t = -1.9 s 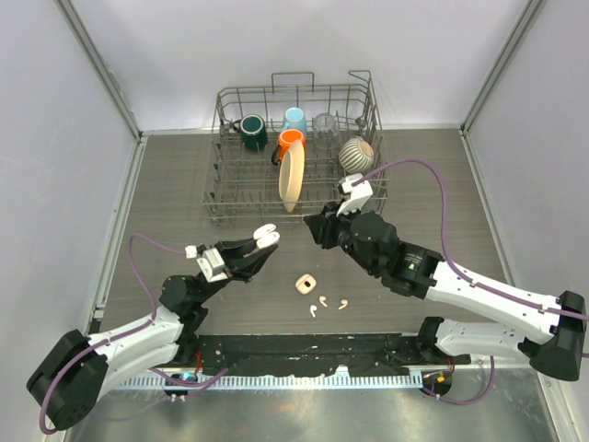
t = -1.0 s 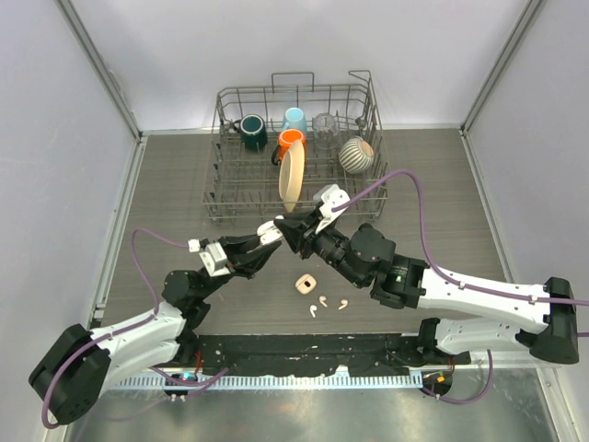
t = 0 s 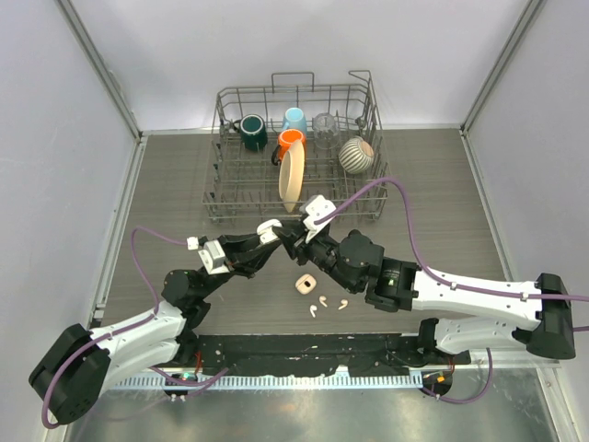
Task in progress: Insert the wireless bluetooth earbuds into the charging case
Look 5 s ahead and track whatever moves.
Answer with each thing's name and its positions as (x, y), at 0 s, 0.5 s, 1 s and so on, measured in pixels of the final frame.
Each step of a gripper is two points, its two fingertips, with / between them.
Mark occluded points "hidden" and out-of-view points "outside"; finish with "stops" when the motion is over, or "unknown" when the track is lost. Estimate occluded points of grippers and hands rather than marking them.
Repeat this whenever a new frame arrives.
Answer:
robot's right gripper: (274, 227)/(280, 222) (276, 226)/(281, 221) (274, 229)/(280, 224) (275, 231)/(280, 225) (275, 234)/(280, 228) (275, 235)/(280, 229) (277, 236)/(281, 229) (275, 239)/(286, 224) (294, 225)/(322, 201) (292, 227)/(313, 212) (283, 234)/(295, 224)

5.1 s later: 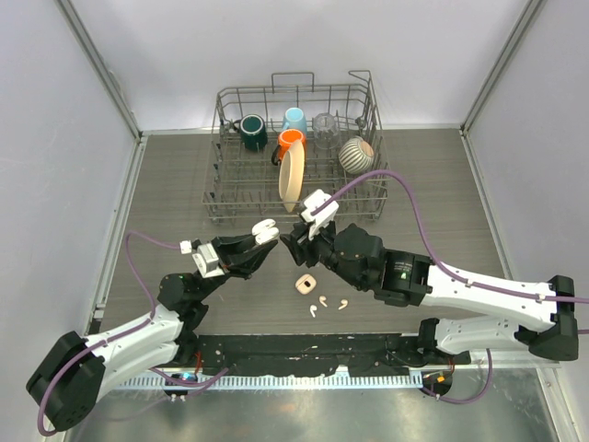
white charging case: (265, 231) (265, 231) (266, 231) (266, 231) (262, 230) (254, 227) (246, 228) (239, 234) (240, 236) (239, 236) (234, 239)
white earbud: (271, 231) (271, 231) (271, 231) (271, 231) (268, 230) (261, 226) (252, 227) (245, 233) (247, 235) (245, 235) (241, 238)
robot's left gripper: (270, 231)/(275, 238) (271, 231)/(275, 238) (271, 231)/(276, 238) (271, 231)/(276, 238) (267, 231)/(272, 238) (260, 223)/(265, 230) (251, 227)/(257, 234) (246, 232)/(251, 239) (246, 233)/(252, 240) (246, 234)/(251, 241) (241, 235)/(246, 242)
robot's right gripper: (281, 235)/(294, 225) (280, 232)/(292, 222) (276, 232)/(288, 222) (283, 221)/(305, 206) (339, 196)/(365, 197) (320, 227)/(350, 229) (313, 242)/(342, 245) (308, 262)/(331, 263) (315, 293)/(331, 294) (310, 303)/(324, 303) (307, 304)/(320, 304)

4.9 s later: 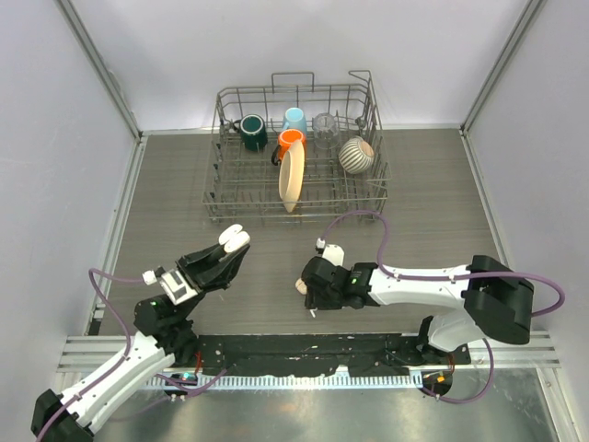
white earbud: (313, 310) (313, 310) (313, 310) (313, 310) (312, 310) (312, 310) (310, 306) (308, 301) hidden (302, 236) (288, 222)
robot's right gripper: (307, 304)/(320, 304) (308, 305)/(319, 305) (309, 306)/(318, 306) (308, 307)/(318, 306) (308, 307)/(318, 307) (308, 307)/(317, 306) (310, 306)/(315, 306) (308, 295)/(312, 295) (309, 270)/(314, 270) (304, 232)/(309, 232) (290, 216)/(294, 214)

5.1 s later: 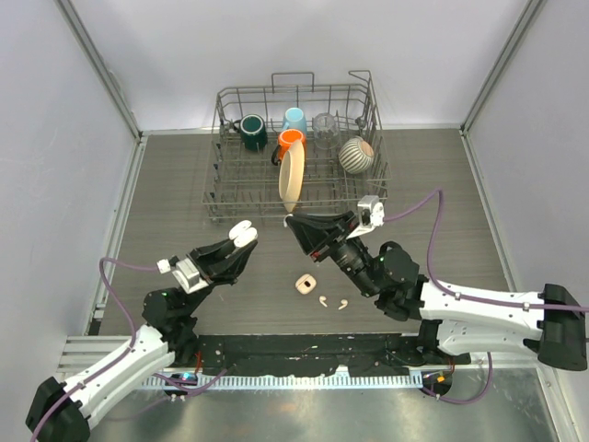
white earbud: (286, 220) (265, 236) (263, 233) (261, 227) (258, 228) (251, 233) (245, 236) stops
robot's right gripper: (288, 217)/(292, 214) (266, 235)/(269, 231) (262, 235)/(266, 230) (261, 229)/(264, 224) (256, 230)/(260, 225) (251, 233)/(254, 228) (245, 237)/(248, 232) stops

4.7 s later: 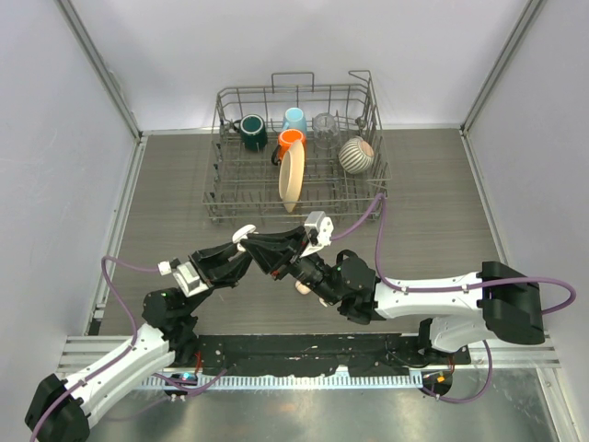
white charging case: (245, 238) (245, 238) (246, 238) (247, 238) (248, 238) (249, 238) (248, 238) (246, 238) (247, 240) (251, 244) (255, 249)
white earbud: hidden hidden hidden hidden hidden hidden (253, 237) (252, 237) (253, 239) (258, 243) (261, 248)
white earbud: (242, 239) (243, 240) (243, 240) (244, 241) (244, 242) (246, 243) (245, 243) (244, 243) (245, 244) (249, 248) (253, 253)
robot's left gripper: (253, 236)/(258, 243) (254, 236)/(259, 243) (254, 237)/(259, 244) (254, 237)/(259, 244) (255, 237)/(260, 244) (255, 238)/(260, 244) (255, 237)/(260, 244) (253, 237)/(258, 244) (252, 237)/(257, 244) (257, 242)/(262, 249) (261, 247)/(265, 255)
robot's right gripper: (243, 239)/(246, 235) (243, 239)/(247, 235) (244, 239)/(248, 235) (244, 238)/(248, 234) (244, 238)/(248, 234) (246, 242)/(250, 238) (244, 246)/(253, 237) (247, 248)/(262, 230) (258, 236)/(279, 219) (266, 198)/(296, 186) (261, 211)/(287, 202)

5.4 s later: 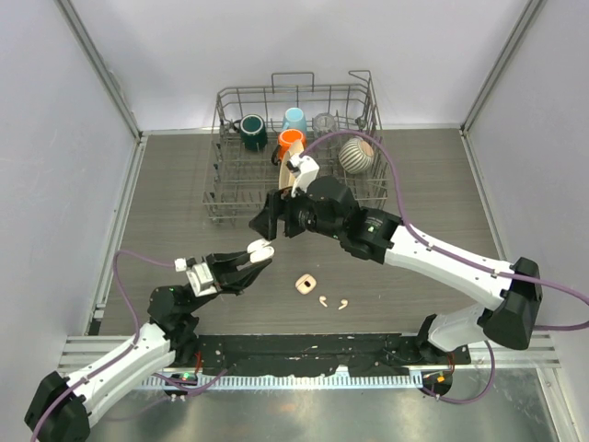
white charging case: (260, 251) (263, 252) (267, 249) (271, 255) (272, 268) (272, 274) stops
robot's left gripper: (266, 250)/(270, 257) (268, 250)/(272, 257) (264, 235)/(269, 239) (272, 257)/(277, 259) (273, 279)/(278, 280) (272, 280)/(278, 281) (270, 274)/(277, 276) (266, 271)/(278, 274) (257, 257)/(274, 260) (234, 246)/(257, 249) (224, 244)/(250, 246)
robot's right gripper: (251, 224)/(275, 215) (261, 242)/(282, 232) (302, 220)/(329, 219) (307, 223)/(334, 223) (306, 225)/(332, 226) (305, 227)/(330, 228) (303, 229)/(329, 229) (302, 230)/(328, 230) (302, 251)/(328, 250) (301, 269)/(326, 274) (303, 260)/(326, 275)

